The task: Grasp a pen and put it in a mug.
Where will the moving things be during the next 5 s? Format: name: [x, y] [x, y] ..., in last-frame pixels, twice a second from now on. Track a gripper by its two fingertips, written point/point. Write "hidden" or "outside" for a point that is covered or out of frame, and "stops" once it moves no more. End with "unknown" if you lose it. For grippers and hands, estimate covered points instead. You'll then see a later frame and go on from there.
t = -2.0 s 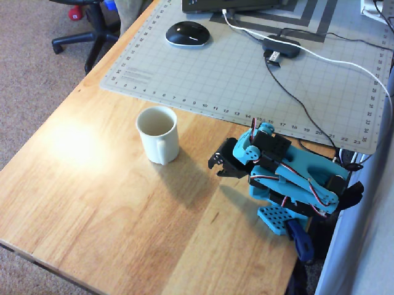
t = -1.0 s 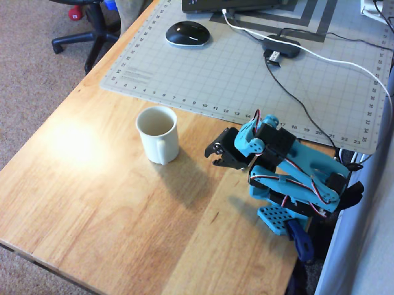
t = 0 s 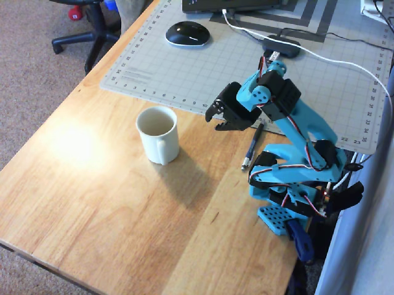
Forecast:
dark blue pen: [253, 146] [253, 146] [253, 146] [253, 146] [253, 146] [253, 146] [253, 146] [253, 146] [253, 145] [253, 145] [244, 140]
gripper: [213, 128]/[209, 125] [213, 128]/[209, 125] [224, 113]/[220, 111] [253, 121]/[248, 119] [264, 148]/[252, 144] [263, 151]/[250, 147] [252, 133]/[240, 129] [258, 135]/[246, 131] [259, 143]/[247, 139] [259, 143]/[257, 143] [250, 140]/[248, 139]

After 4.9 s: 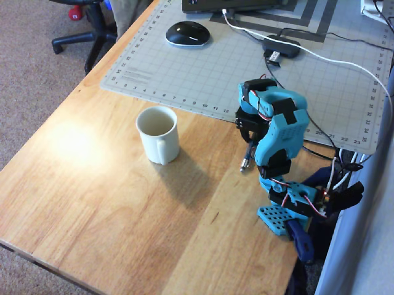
dark blue pen: [251, 146] [216, 116] [173, 92] [145, 74] [147, 82] [150, 90] [152, 98] [151, 101] [153, 100] [157, 96] [156, 106]
gripper: [255, 143]/[253, 142] [217, 112]/[215, 112] [171, 89]/[169, 89] [141, 71]/[140, 73] [132, 68]/[130, 70] [153, 90]/[151, 92] [148, 94]/[147, 96] [141, 98]/[139, 100] [153, 94]/[151, 96] [155, 92]/[154, 94] [159, 100]/[157, 102]

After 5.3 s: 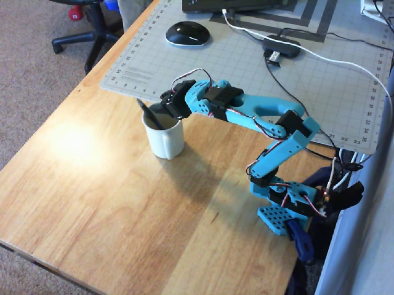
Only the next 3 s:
gripper: [158, 97]/[152, 105] [148, 85]/[140, 91] [157, 127]/[155, 125] [190, 163]/[187, 161] [213, 182]/[210, 180] stops

